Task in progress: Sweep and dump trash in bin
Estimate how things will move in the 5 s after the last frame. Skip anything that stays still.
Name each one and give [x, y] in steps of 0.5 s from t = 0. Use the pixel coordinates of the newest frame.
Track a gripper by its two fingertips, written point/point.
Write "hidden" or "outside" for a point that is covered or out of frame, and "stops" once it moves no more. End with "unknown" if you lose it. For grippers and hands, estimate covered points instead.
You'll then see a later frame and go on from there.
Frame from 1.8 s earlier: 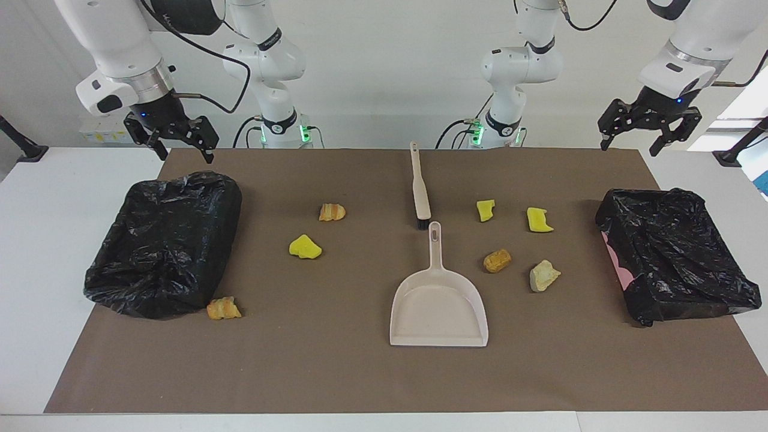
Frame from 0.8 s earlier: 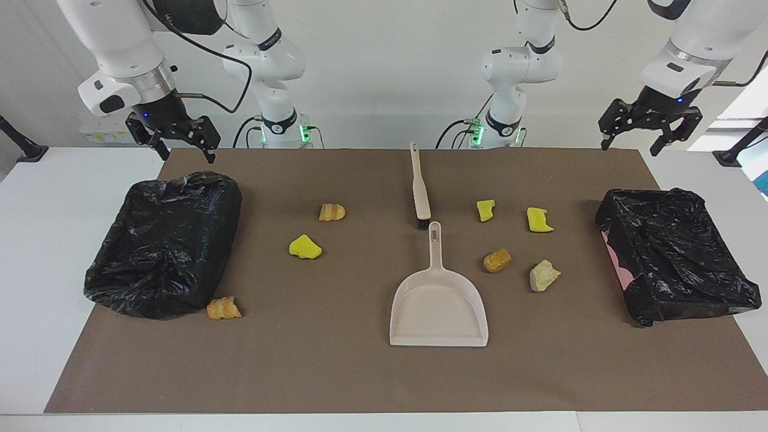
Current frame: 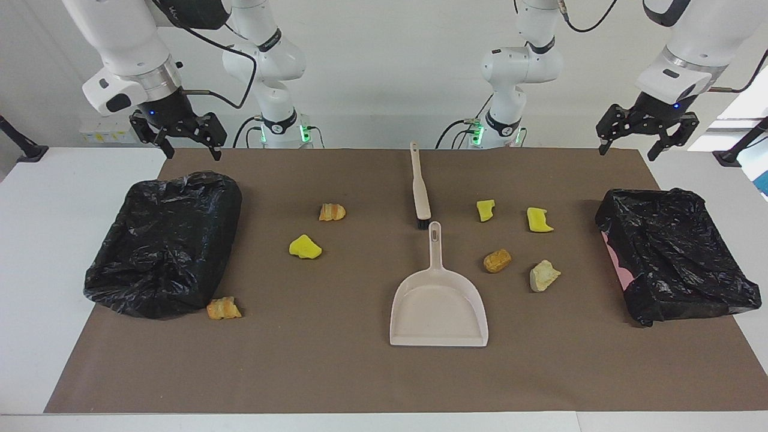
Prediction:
beige dustpan: [438, 302] [438, 302] [438, 302] [438, 302] [438, 302] [438, 302] [435, 303] [433, 301] [430, 294] [427, 264] [421, 242]
beige hand brush: [420, 190] [420, 190] [420, 190] [420, 190] [420, 190] [420, 190] [420, 189] [448, 190] [485, 194] [538, 213] [578, 242]
robot's left gripper: [605, 152]/[650, 157] [556, 163]/[597, 167] [483, 168]/[519, 170] [441, 163]/[474, 165] [412, 158]/[441, 159] [403, 164]/[430, 166] [411, 166]/[424, 167] [425, 157]/[433, 158] [478, 162]/[487, 162] [526, 180]/[535, 180] [571, 215]/[580, 215]
robot's right gripper: [172, 155]/[216, 157] [216, 193]/[260, 192] [278, 229]/[319, 227] [332, 251]/[369, 249] [399, 249]/[434, 252] [421, 255]/[448, 257] [427, 256]/[442, 257] [423, 256]/[435, 256] [400, 247]/[411, 243] [381, 238]/[388, 229] [374, 231]/[376, 221]

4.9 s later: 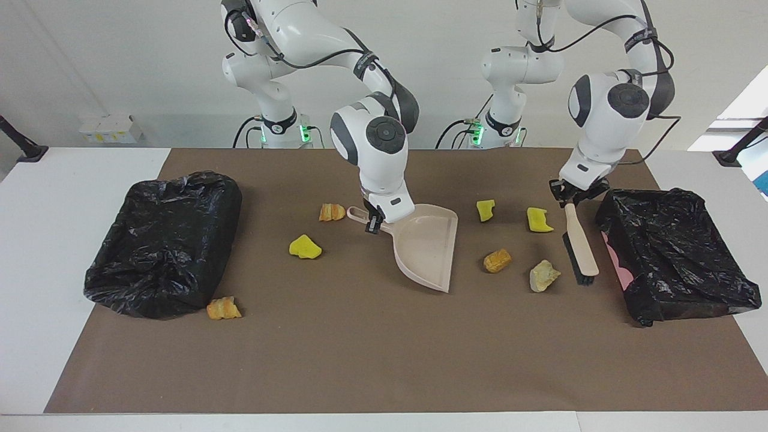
beige dustpan: [421, 242] [418, 236] [418, 232] [419, 232] [419, 232] [419, 232] [418, 230] [418, 227] stops
beige hand brush: [578, 242] [587, 258] [565, 261] [533, 254] [503, 244] [481, 208] [541, 201] [563, 194] [532, 197] [491, 205] [455, 205]
small yellow sponge piece: [485, 210] [485, 210] [485, 210] [485, 210] [485, 210] [485, 210] [485, 210] [485, 210] [485, 210] [471, 212] [441, 208]
L-shaped yellow sponge piece: [539, 220] [539, 220] [539, 220] [539, 220] [539, 220] [539, 220] [539, 220] [539, 220] [526, 225] [489, 232] [447, 232]
brown bread roll: [497, 260] [497, 260] [497, 260] [485, 255] [465, 245] [422, 218] [421, 217] [419, 214] [419, 212] stops
pale bread chunk: [544, 276] [544, 276] [535, 277] [511, 272] [477, 263] [430, 238] [429, 236] [428, 232] [429, 229] [430, 228] [419, 227]
robot's left gripper: [568, 212]/[578, 211] [571, 229]/[580, 229] [543, 224]/[552, 226] [496, 210]/[504, 213] [462, 193]/[470, 196] [491, 170]/[500, 172] [542, 170]/[551, 168] [547, 165]/[554, 162] [509, 171]/[516, 167] [470, 184]/[477, 182] [442, 180]/[450, 180]

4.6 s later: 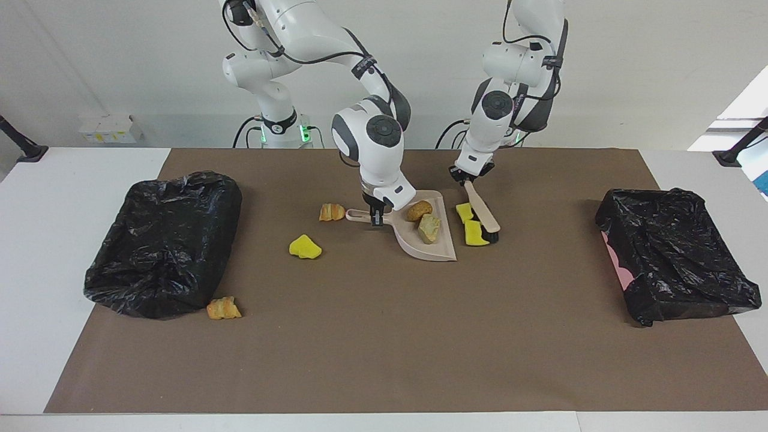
beige dustpan: [419, 223] [419, 223] [418, 223] [404, 232] [370, 240] [313, 244] [221, 231] [144, 211] [133, 208] [121, 200] [112, 190]
beige hand brush: [480, 208] [445, 204] [442, 204] [461, 201] [454, 189] [434, 173] [422, 165] stops
small yellow sponge piece: [464, 212] [432, 206] [425, 205] [417, 214] [385, 220] [333, 223] [245, 211] [172, 192] [163, 190] [167, 199] [178, 213]
L-shaped yellow sponge piece: [475, 234] [435, 231] [430, 234] [418, 243] [384, 251] [325, 257] [231, 245] [152, 224] [143, 222] [156, 233] [168, 245]
brown bread roll: [418, 211] [412, 209] [408, 212] [397, 219] [364, 226] [308, 229] [219, 216] [142, 194] [133, 191] [157, 205] [192, 224]
pale bread chunk: [430, 228] [415, 227] [410, 232] [398, 239] [363, 248] [303, 253] [207, 241] [129, 218] [120, 215] [137, 225] [156, 240]
robot's left gripper: [461, 185]/[468, 183] [434, 179]/[442, 180] [431, 175]/[438, 175] [452, 171]/[460, 171] [443, 163]/[451, 162] [419, 143]/[427, 143] [410, 140]/[417, 139] [407, 143]/[414, 143] [400, 145]/[421, 143] [420, 164]/[450, 165] [478, 174]/[514, 176]
robot's right gripper: [375, 226]/[375, 217] [374, 226]/[374, 217] [373, 226]/[373, 217] [359, 231]/[360, 221] [323, 238]/[325, 228] [252, 242]/[255, 231] [151, 229]/[156, 218] [76, 200]/[83, 190] [57, 189]/[64, 179] [49, 181]/[57, 170] [42, 161]/[50, 151]

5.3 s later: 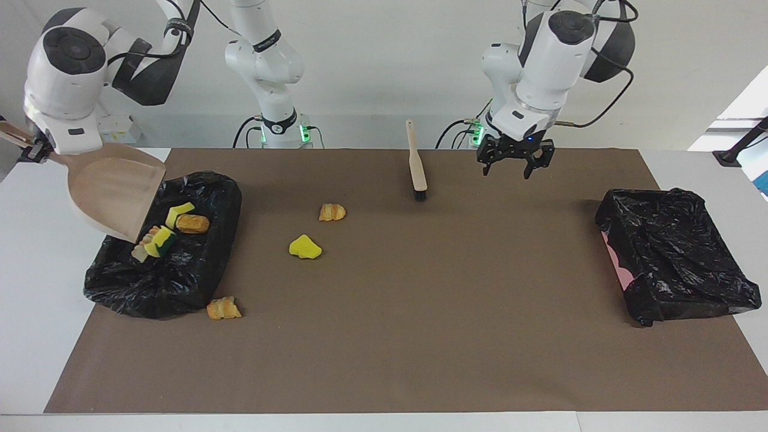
beige dustpan: [110, 186] [170, 198] [233, 211] [282, 221] [323, 239] [367, 259] [392, 269] [408, 275] [414, 277] stops
robot's left gripper: [508, 172]/[548, 176] [575, 148]/[620, 154] [593, 141]/[638, 147] [598, 141]/[643, 146] [602, 141]/[647, 146] [604, 141]/[649, 146] [600, 142]/[645, 147] [600, 143]/[646, 148] [582, 144]/[628, 150] [508, 182]/[551, 190] [441, 216]/[477, 222]
robot's right gripper: [40, 156]/[48, 145] [102, 176]/[108, 165] [176, 192]/[182, 182] [240, 199]/[248, 190] [295, 205]/[305, 199] [344, 215]/[355, 212] [388, 227]/[398, 227] [407, 225]/[430, 224] [389, 181]/[422, 180] [391, 153]/[421, 151] [398, 145]/[417, 144]

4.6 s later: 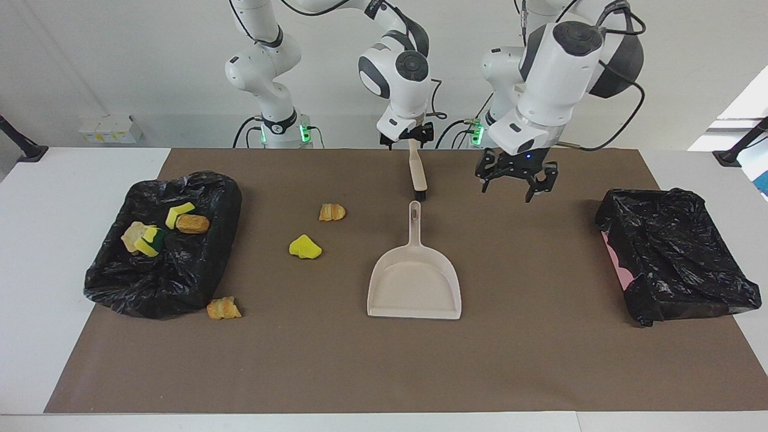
beige dustpan: [414, 277] [414, 277] [414, 277] [412, 278] [413, 281] [424, 286] [434, 273] [438, 260] [432, 243] [422, 231] [419, 230]
beige hand brush: [416, 164] [416, 164] [416, 164] [416, 164] [416, 165] [416, 168] [409, 176] [396, 186] [361, 213] [283, 252] [239, 267]
robot's left gripper: [484, 192]/[524, 200] [426, 225]/[462, 229] [403, 227]/[436, 232] [405, 226]/[427, 229] [418, 232]/[429, 234] [451, 230]/[462, 234] [476, 226]/[484, 234] [485, 223]/[491, 232] [475, 208]/[480, 216] [466, 208]/[470, 216] [467, 209]/[471, 217]
robot's right gripper: [391, 149]/[420, 147] [398, 145]/[417, 143] [403, 142]/[420, 141] [402, 142]/[418, 141] [403, 143]/[418, 142] [406, 145]/[414, 144] [406, 149]/[414, 149] [392, 164]/[400, 165] [354, 192]/[363, 194] [289, 221]/[298, 223] [253, 232]/[261, 235]

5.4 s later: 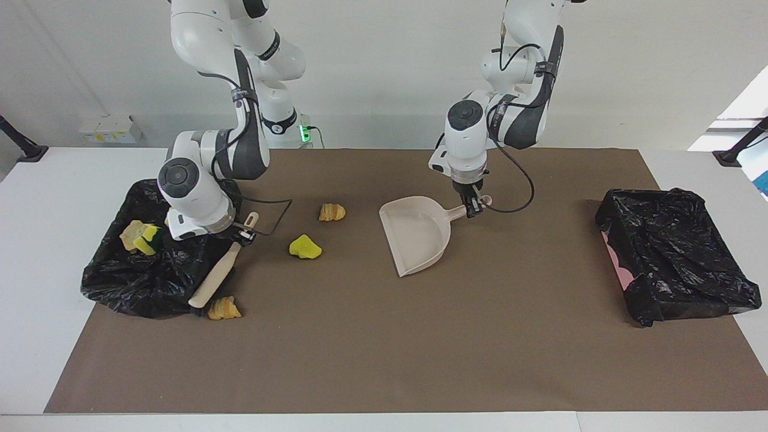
beige hand brush: [218, 272] [227, 276] [279, 265] [322, 248] [367, 225] [386, 207] [356, 203] [322, 203] [305, 197] [313, 195] [385, 202]
yellow sponge wedge: [305, 247] [305, 247] [316, 246] [337, 242] [382, 226] [406, 212] [404, 212] [405, 211] [406, 205] stops
striped croissant piece: [223, 308] [228, 308] [288, 294] [340, 273] [388, 249] [413, 232] [413, 232] [413, 230] [414, 224] stops
striped croissant piece: [331, 212] [331, 212] [331, 212] [331, 212] hidden [331, 212] [331, 212] [331, 212] [331, 212] [333, 213] [401, 216]
robot's right gripper: [236, 240]/[244, 243] [259, 240]/[268, 242] [274, 224]/[283, 222] [308, 219]/[315, 215] [357, 194]/[364, 190] [365, 181]/[372, 177] [325, 171]/[334, 169] [311, 166]/[319, 168] [325, 165]/[332, 168] [351, 169]/[359, 170] [393, 172]/[401, 172]

